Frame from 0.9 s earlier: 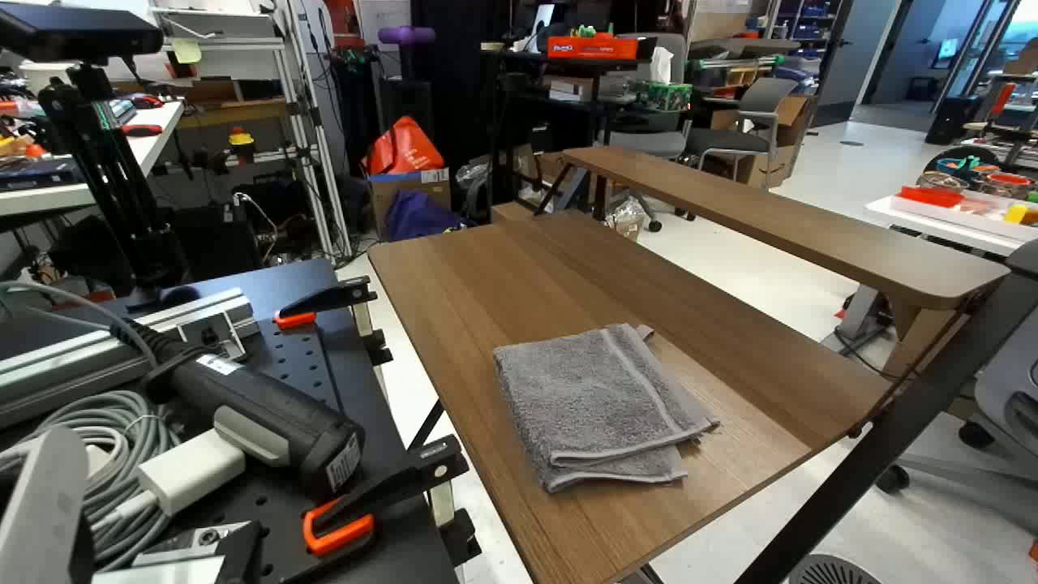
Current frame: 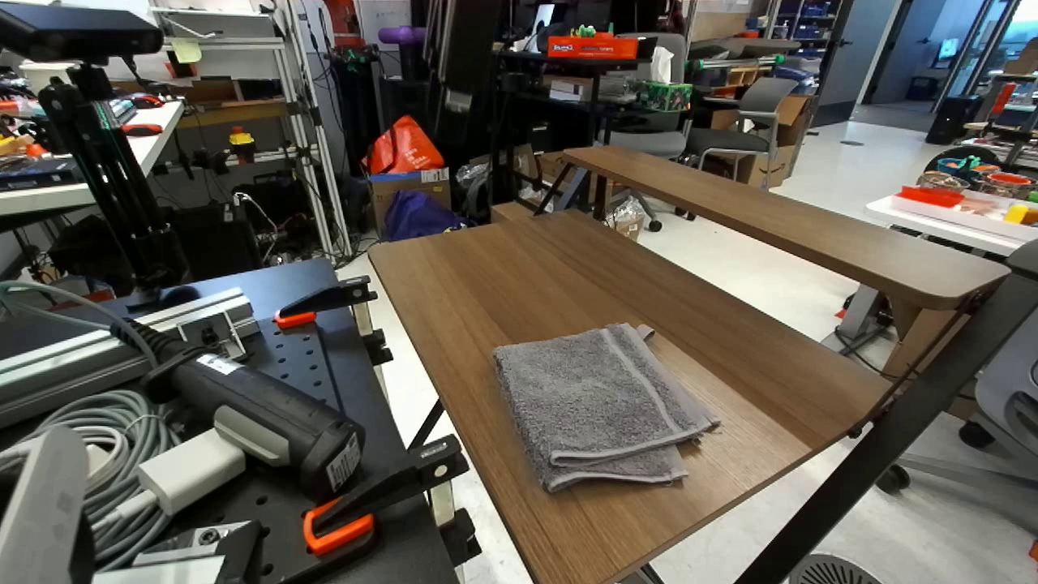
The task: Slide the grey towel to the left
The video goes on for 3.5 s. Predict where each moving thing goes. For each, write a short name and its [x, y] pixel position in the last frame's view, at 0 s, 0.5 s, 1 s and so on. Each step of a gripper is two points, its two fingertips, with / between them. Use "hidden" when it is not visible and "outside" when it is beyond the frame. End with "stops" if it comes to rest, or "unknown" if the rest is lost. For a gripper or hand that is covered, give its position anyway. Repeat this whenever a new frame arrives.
grey folded towel: [595, 406] [595, 406] [595, 406] [595, 406] [585, 385] [563, 336] [546, 295] [539, 284]
gripper: [451, 142]/[439, 120] [499, 274]/[498, 233] [579, 377]/[573, 318] [613, 413]/[603, 352] [598, 401]/[586, 350] [576, 343]/[558, 304] [560, 305]/[537, 274] [554, 274]/[526, 249]

